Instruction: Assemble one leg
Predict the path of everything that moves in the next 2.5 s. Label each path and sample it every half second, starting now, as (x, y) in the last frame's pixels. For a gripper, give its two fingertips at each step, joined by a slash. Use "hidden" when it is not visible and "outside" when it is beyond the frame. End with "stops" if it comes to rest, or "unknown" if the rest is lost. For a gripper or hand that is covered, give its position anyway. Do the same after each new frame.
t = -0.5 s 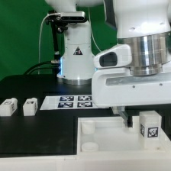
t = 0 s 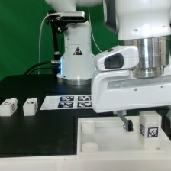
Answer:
gripper: (134, 130)/(163, 126) (141, 127)/(157, 129) (146, 126)/(153, 131) (151, 125)/(150, 132) (151, 122)/(149, 135) (156, 102)/(159, 114)

